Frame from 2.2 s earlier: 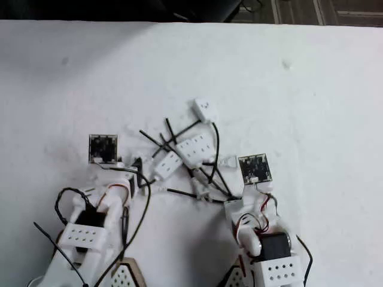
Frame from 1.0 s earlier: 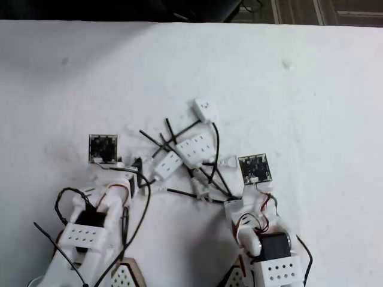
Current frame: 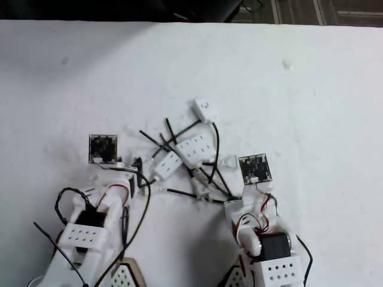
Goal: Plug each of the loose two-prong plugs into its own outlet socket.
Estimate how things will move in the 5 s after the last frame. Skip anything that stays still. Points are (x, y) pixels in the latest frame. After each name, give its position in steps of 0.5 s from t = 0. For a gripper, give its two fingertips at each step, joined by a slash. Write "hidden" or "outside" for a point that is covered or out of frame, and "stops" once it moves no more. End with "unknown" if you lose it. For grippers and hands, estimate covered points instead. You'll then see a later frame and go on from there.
white plug with black cord: (218, 163) (218, 163) (218, 163) (218, 163) (218, 163) (218, 163) (218, 163) (218, 163) (218, 163) (218, 163) (223, 169)
left gripper: (120, 157)/(140, 157) (113, 156)/(133, 155) (105, 154)/(126, 153) (103, 157)/(124, 158) (103, 157)/(125, 160) (101, 156)/(122, 160) (99, 158)/(118, 161) stops
right gripper: (233, 198)/(243, 197) (233, 198)/(243, 197) (233, 198)/(243, 197) (233, 198)/(243, 197) (233, 198)/(242, 197) (232, 197)/(243, 196) (233, 191)/(243, 189) (228, 173)/(240, 168) (222, 168)/(233, 157) (219, 170)/(227, 155) (226, 171)/(234, 157)

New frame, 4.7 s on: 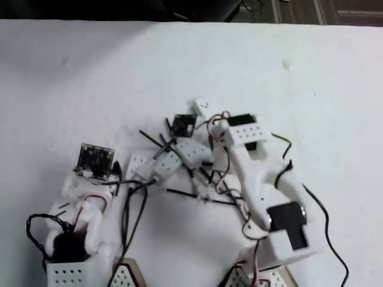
white plug with black cord: (218, 163) (227, 173) (236, 183) (245, 193) (245, 193) (245, 193) (245, 193) (246, 192) (248, 180) (251, 198) (251, 198)
right gripper: (219, 170)/(226, 155) (231, 172)/(240, 158) (243, 174)/(253, 160) (254, 176)/(266, 163) (250, 188)/(261, 175) (247, 199)/(257, 185) (251, 203)/(261, 189) (254, 203)/(262, 193) (258, 190)/(264, 180) (263, 184)/(273, 172) (256, 206)/(267, 193)

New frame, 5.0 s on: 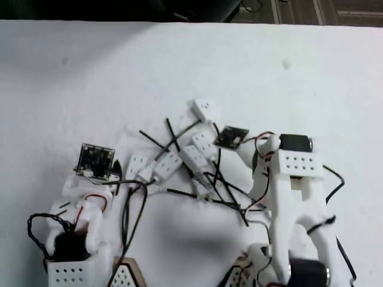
white plug with black cord: (251, 198) (250, 198) (262, 179) (271, 159) (276, 138) (222, 151) (211, 150) (213, 153) (215, 156) stops
white outlet socket with curved black cord: (208, 124) (208, 124) (210, 122) (214, 121) (219, 120) stops
right gripper: (256, 206)/(267, 193) (259, 215)/(267, 206) (276, 195)/(283, 187) (286, 177)/(293, 169) (291, 160)/(299, 152) (236, 170)/(243, 162) (226, 167)/(233, 160) (226, 170)/(234, 162) (227, 172)/(235, 164) (227, 174)/(237, 165) (227, 176)/(239, 165)

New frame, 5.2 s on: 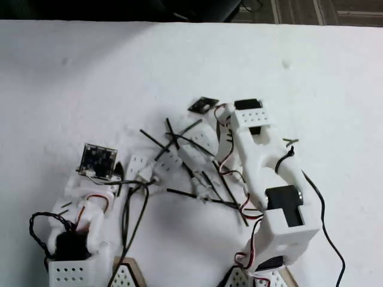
white plug with black cord: (215, 158) (216, 159) (216, 160) (216, 157) (211, 145) (180, 158) (181, 179) (186, 167) (186, 156) (183, 153) (183, 154)
left gripper: (100, 158)/(120, 161) (100, 158)/(120, 161) (100, 158)/(120, 161) (100, 158)/(120, 161) (104, 147)/(124, 152) (148, 149)/(166, 166) (172, 158)/(197, 188) (137, 142)/(153, 155) (112, 136)/(124, 140) (116, 150)/(128, 155) (124, 160)/(140, 168)
right gripper: (227, 176)/(240, 164) (230, 178)/(243, 166) (230, 180)/(242, 169) (231, 181)/(239, 172) (230, 170)/(238, 163) (198, 178)/(204, 170) (181, 183)/(186, 175) (185, 173)/(192, 166) (186, 164)/(194, 158) stops

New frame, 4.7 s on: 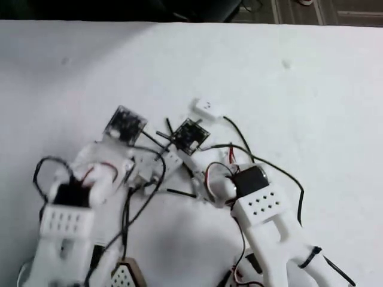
white plug with black cord: (183, 154) (183, 155) (183, 155) (183, 155) (183, 155) (183, 155) (183, 155) (183, 155) (183, 155) (167, 150) (128, 139)
white outlet socket with black cord: (133, 179) (133, 179) (135, 179) (131, 179) (128, 179) (127, 179) (125, 178) (118, 175) (115, 175) stops
left gripper: (120, 155)/(134, 163) (127, 163)/(144, 172) (133, 163)/(150, 176) (131, 165)/(145, 177) (127, 166)/(141, 178) (123, 166)/(138, 183) (121, 165)/(136, 184) (118, 159)/(132, 178) (111, 151)/(126, 166) (65, 149)/(82, 160) (47, 169)/(66, 171)
right gripper: (184, 163)/(191, 156) (184, 164)/(191, 157) (184, 164)/(191, 158) (184, 164)/(191, 158) (184, 165)/(191, 158) (184, 165)/(191, 158) (184, 165)/(191, 158) (184, 165)/(191, 158) (184, 165)/(191, 158) (170, 160)/(177, 153) (135, 150)/(141, 143)

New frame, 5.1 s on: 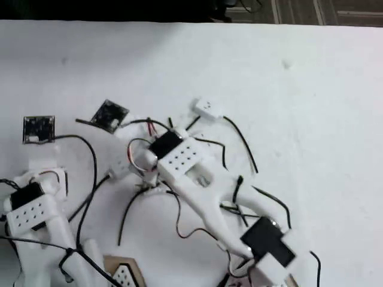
white plug with black cord: (119, 137) (118, 131) (118, 132) (118, 133) (118, 132) (120, 129) (124, 132) (121, 135) (120, 138) (119, 142) (121, 144)
white outlet socket with black cord: (114, 175) (114, 175) (114, 175) (114, 175) (114, 175) (116, 176) (117, 178) (118, 179) (119, 180) (120, 182) (121, 184)
left gripper: (45, 173)/(65, 175) (47, 175)/(66, 176) (47, 176)/(67, 177) (48, 177)/(67, 178) (48, 178)/(68, 179) (48, 178)/(68, 179) (48, 178)/(68, 179) (48, 178)/(68, 179) (49, 178)/(68, 179) (50, 178)/(69, 179) (57, 177)/(76, 179)
right gripper: (127, 148)/(133, 141) (125, 144)/(132, 137) (125, 146)/(132, 138) (125, 147)/(132, 140) (124, 147)/(132, 140) (126, 145)/(133, 138) (128, 148)/(136, 141) (125, 150)/(133, 143) (125, 152)/(132, 145) (125, 154)/(132, 147) (128, 156)/(135, 149)

